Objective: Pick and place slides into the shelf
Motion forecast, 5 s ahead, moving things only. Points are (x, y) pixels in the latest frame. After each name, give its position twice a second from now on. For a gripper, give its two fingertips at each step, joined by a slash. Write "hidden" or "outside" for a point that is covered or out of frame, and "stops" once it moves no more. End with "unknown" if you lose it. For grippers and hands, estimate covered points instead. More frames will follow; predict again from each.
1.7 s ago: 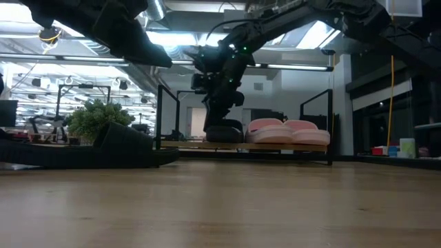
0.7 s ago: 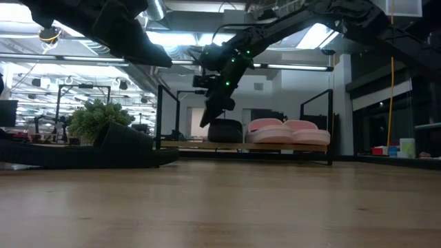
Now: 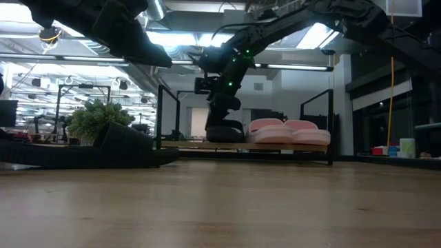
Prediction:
robot's left gripper: (170, 66)/(169, 64) (171, 66)/(169, 64) (161, 59)/(158, 59) (129, 71)/(124, 70) (111, 72)/(103, 70) (101, 85)/(91, 83) (96, 96)/(87, 95) (98, 114)/(91, 113) (98, 125)/(92, 126) (101, 133)/(95, 135) (107, 139)/(103, 141)
robot's right gripper: (207, 130)/(207, 130) (197, 110)/(197, 110) (199, 56)/(199, 56) (172, 75)/(172, 75) (148, 80)/(148, 80) (140, 87)/(140, 87) (152, 69)/(152, 69) (156, 72)/(156, 73) stops

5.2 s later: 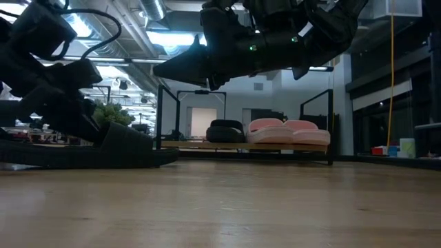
black slide sandal: (90, 149) (109, 127) (125, 104) (145, 102) (153, 106) (156, 105) (158, 103) (159, 100) (162, 99) (165, 98) (169, 96)
robot's left gripper: (106, 142)/(104, 142) (124, 121)/(124, 121) (125, 97)/(126, 97) (144, 93)/(144, 93) (148, 95)/(148, 95) (150, 96)/(150, 96) (155, 92)/(155, 92) (156, 91)/(156, 91) (161, 89)/(161, 89) stops
robot's right gripper: (156, 71)/(156, 72) (156, 72)/(156, 72) (166, 76)/(167, 76) (170, 69)/(171, 69) (177, 81)/(179, 81) (178, 85)/(185, 87) (175, 82)/(181, 85) (174, 82)/(181, 85) (175, 80)/(181, 82) (175, 81)/(181, 83) (180, 71)/(186, 71)

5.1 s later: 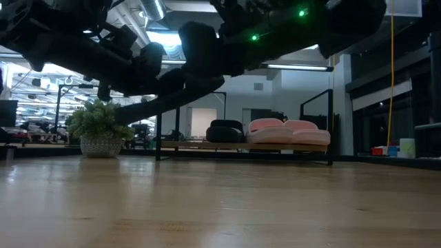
black slide sandal: (170, 96) (201, 99) (202, 97) (208, 94) (209, 93) (210, 93) (212, 93) (215, 93) (216, 93) (226, 88) (214, 74)
robot's left gripper: (165, 91)/(165, 91) (194, 89)/(194, 89) (192, 88)/(192, 88) (198, 85)/(198, 85) (200, 85)/(200, 85) (202, 84)/(202, 84) (203, 83)/(203, 83) (203, 83)/(204, 83) (201, 83)/(207, 83) (183, 51)/(189, 52) (159, 38)/(159, 38)
robot's right gripper: (184, 71)/(189, 70) (202, 72)/(206, 71) (212, 72)/(216, 71) (213, 74)/(228, 70) (214, 80)/(232, 74) (225, 79)/(238, 73) (230, 77)/(235, 74) (233, 76)/(233, 75) (231, 75)/(232, 75) (227, 72)/(228, 72) (221, 55)/(221, 55)

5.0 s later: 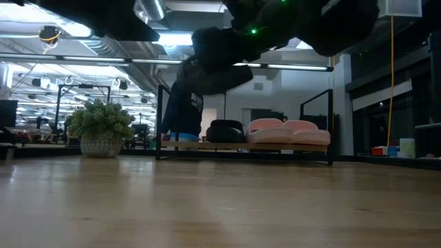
black slide sandal: (214, 74) (203, 61) (198, 67) (202, 83) (199, 94) (195, 104) (195, 109) (194, 114) (194, 116) (194, 119) (192, 121)
robot's left gripper: (159, 38)/(159, 38) (138, 34)/(138, 34) (122, 24)/(122, 24) (109, 25)/(109, 25) stops
robot's right gripper: (221, 55)/(221, 55) (213, 45)/(214, 45) (204, 55)/(204, 55) (207, 70)/(208, 70) (211, 83)/(211, 83) (206, 97)/(206, 97) (207, 102)/(207, 102) (205, 105)/(205, 105) (202, 106)/(203, 106) (198, 106)/(201, 106) (195, 107)/(202, 106)

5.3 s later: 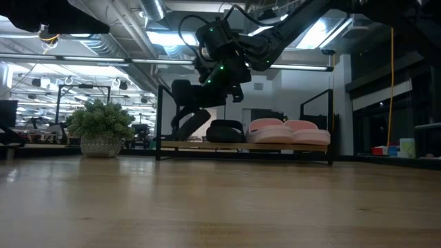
robot's left gripper: (109, 28)/(109, 28) (109, 28)/(109, 28) (109, 29)/(109, 29) (109, 29)/(109, 29) (109, 29)/(109, 29) (107, 31)/(107, 31) (106, 28)/(106, 28) outside (118, 41)/(118, 41) (123, 52)/(123, 52) (124, 61)/(124, 61)
robot's right gripper: (194, 106)/(202, 106) (193, 107)/(202, 106) (194, 110)/(202, 109) (192, 111)/(200, 109) (181, 91)/(187, 88) (182, 77)/(182, 77) (211, 38)/(211, 38) outside (232, 40)/(232, 40) (284, 20)/(284, 20) (314, 46)/(314, 47)

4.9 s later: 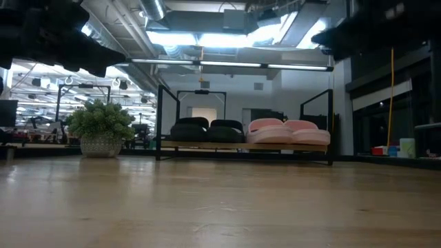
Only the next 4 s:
robot's right gripper: (311, 37)/(311, 37) (322, 40)/(322, 40) (329, 20)/(328, 21) (341, 37)/(340, 38) (366, 20)/(365, 21) (376, 29)/(375, 29) (374, 34)/(373, 34) stops

